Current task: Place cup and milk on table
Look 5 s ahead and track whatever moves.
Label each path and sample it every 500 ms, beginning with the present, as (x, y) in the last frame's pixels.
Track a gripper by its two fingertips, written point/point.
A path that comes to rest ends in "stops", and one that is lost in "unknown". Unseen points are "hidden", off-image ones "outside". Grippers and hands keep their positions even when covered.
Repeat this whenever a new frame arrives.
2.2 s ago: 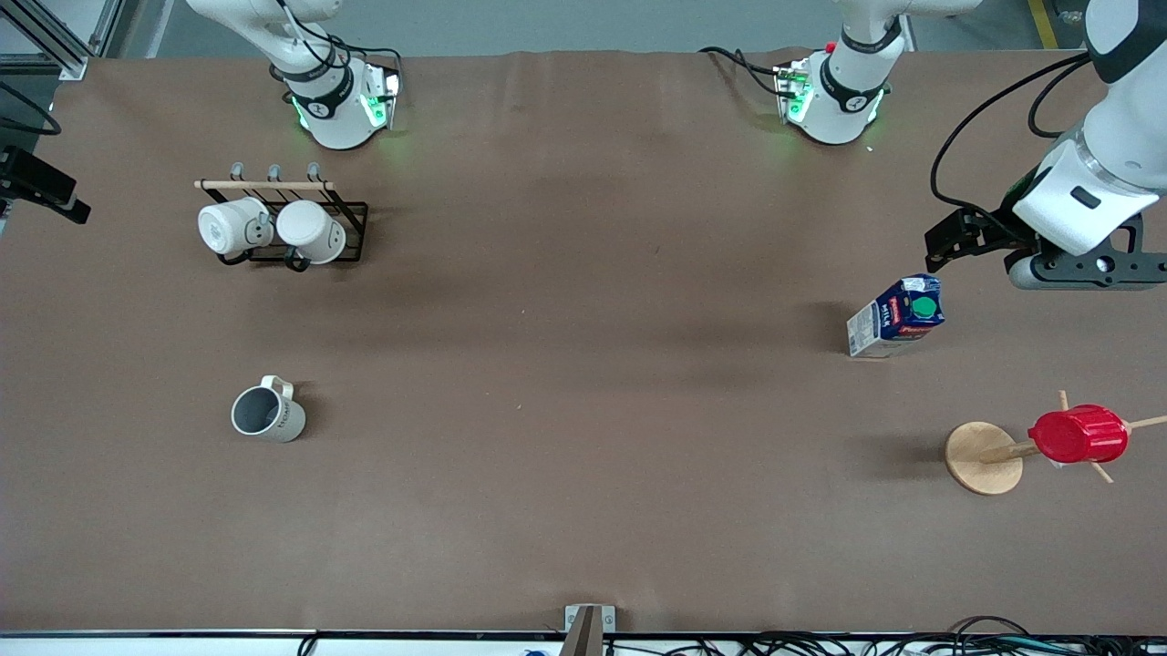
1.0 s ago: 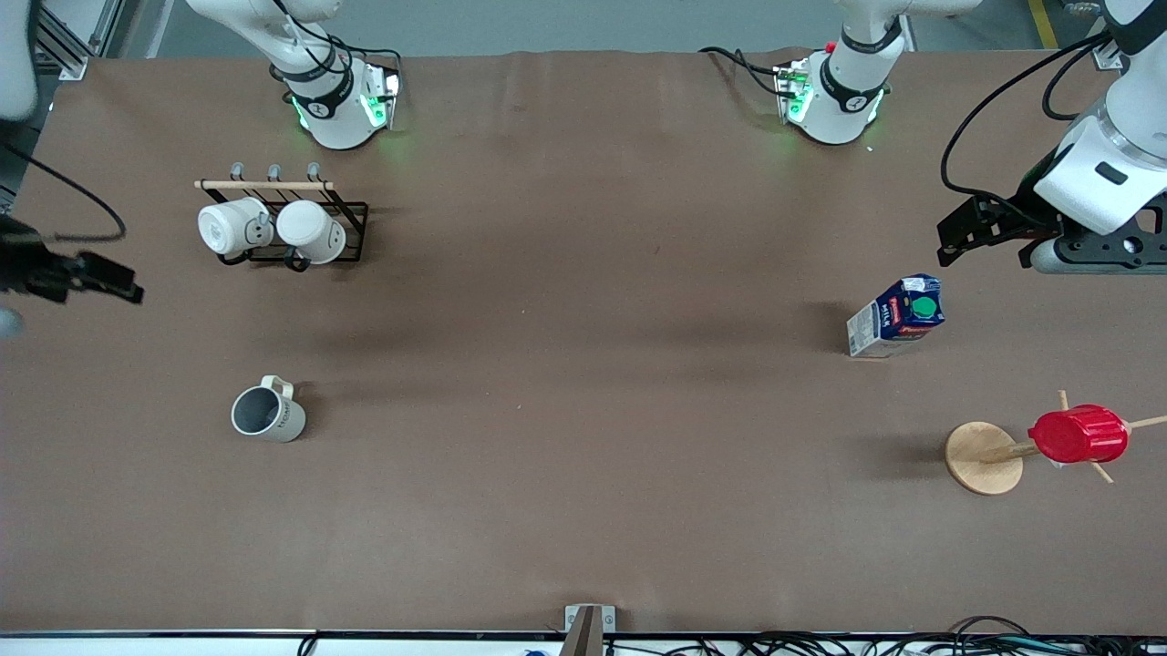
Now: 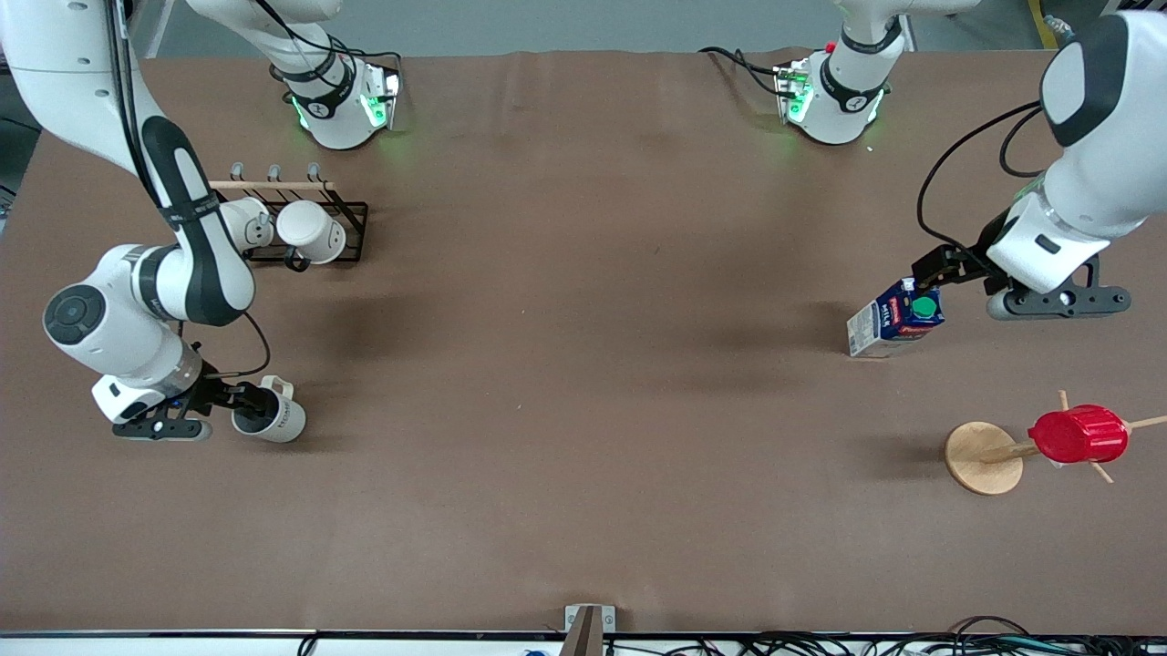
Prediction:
grey mug: (268, 410) (285, 405) (302, 401) (341, 392) (468, 369) (542, 363) (565, 359) stops
blue and white milk carton: (895, 319) (895, 319) (895, 319) (895, 319) (895, 319) (895, 319) (895, 319) (896, 322) (899, 348) (838, 386) (757, 398)
robot's left gripper: (920, 290)/(985, 288) (928, 301)/(988, 299) (913, 308)/(971, 307) (906, 312)/(962, 311) (902, 309)/(958, 308) (898, 307)/(952, 306) (897, 308)/(944, 307) (907, 311)/(929, 311) (917, 335)/(940, 335) (855, 384)/(879, 385) (763, 391)/(786, 393)
robot's right gripper: (207, 410)/(258, 411) (230, 417)/(254, 417) (239, 418)/(241, 418) (319, 398)/(322, 398) (457, 364)/(459, 365) (526, 362)/(528, 363) (543, 360)/(547, 361) (530, 359)/(564, 364) (393, 369)/(451, 388) (136, 328)/(208, 344) (27, 233)/(108, 240)

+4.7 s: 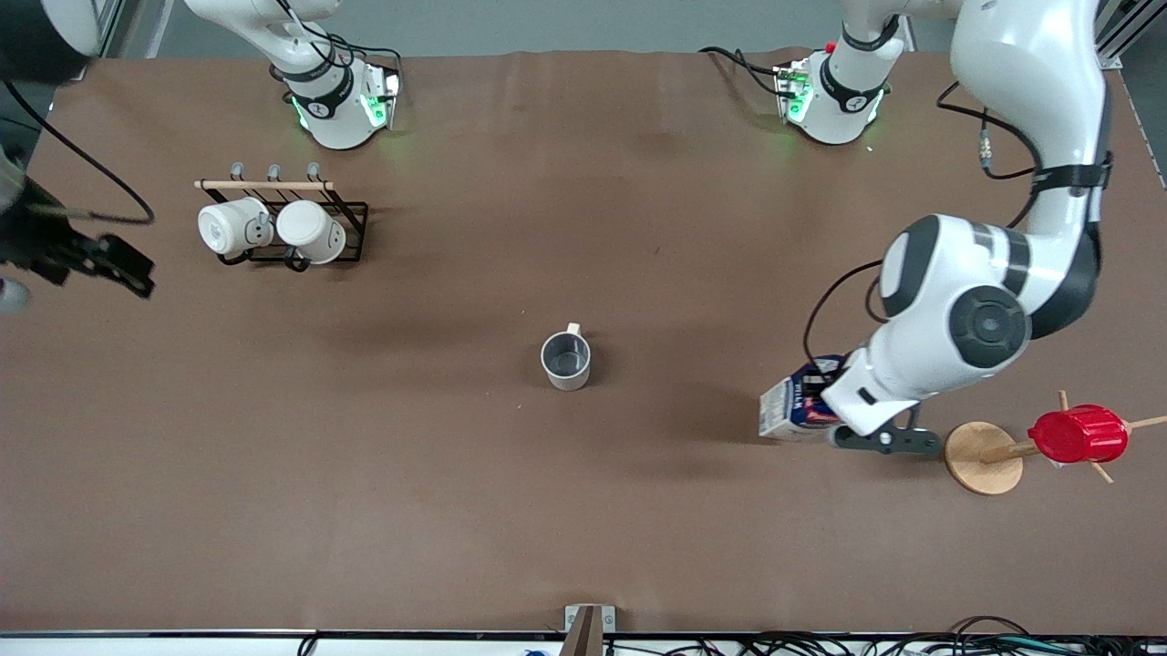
blue and white milk carton: (802, 401) (723, 396) (667, 374) (642, 360) (633, 349) stops
robot's left gripper: (814, 393)/(838, 394) (730, 383)/(753, 384) (666, 358)/(688, 359) (648, 348)/(670, 349) (632, 337)/(654, 339) (626, 337)/(660, 339) (665, 338)/(728, 337) (812, 298)/(883, 297) (893, 263)/(963, 262) stops
robot's right gripper: (68, 279)/(146, 291) (27, 230)/(108, 236) (37, 235)/(117, 240) (38, 235)/(118, 240) (38, 235)/(118, 240) (39, 235)/(119, 240) (47, 236)/(127, 239) (52, 236)/(132, 239) (51, 236)/(131, 239) (46, 236)/(127, 238) (27, 236)/(109, 238)

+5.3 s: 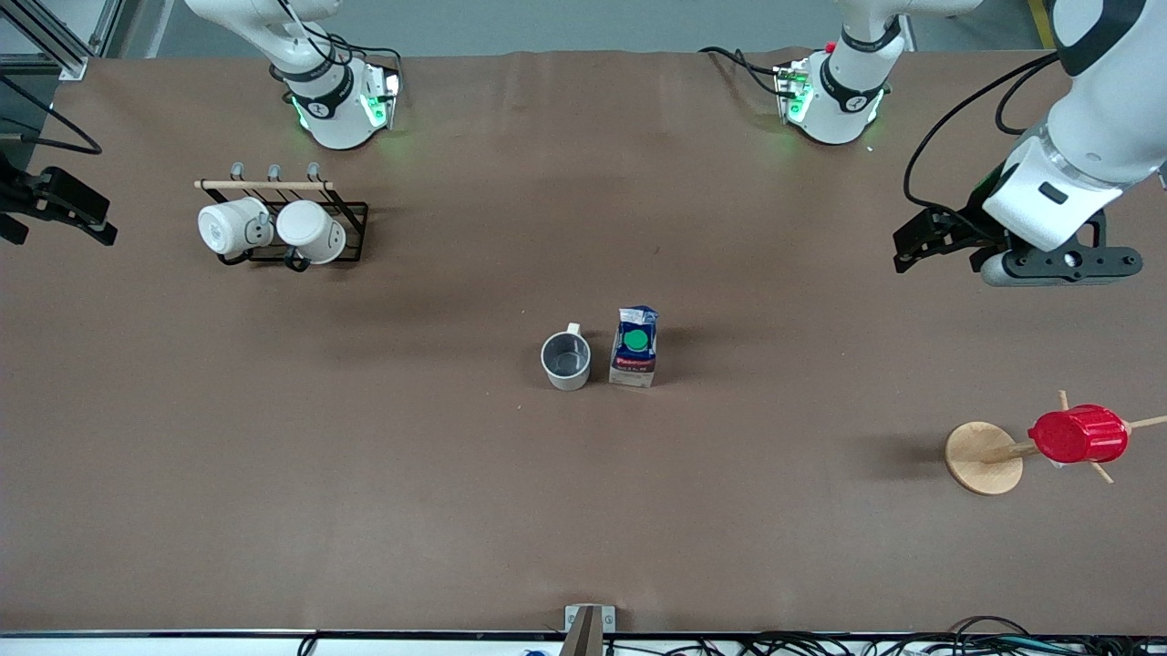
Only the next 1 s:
robot's left gripper: (901, 266)/(971, 265) (933, 260)/(1005, 256) (937, 247)/(1012, 247)

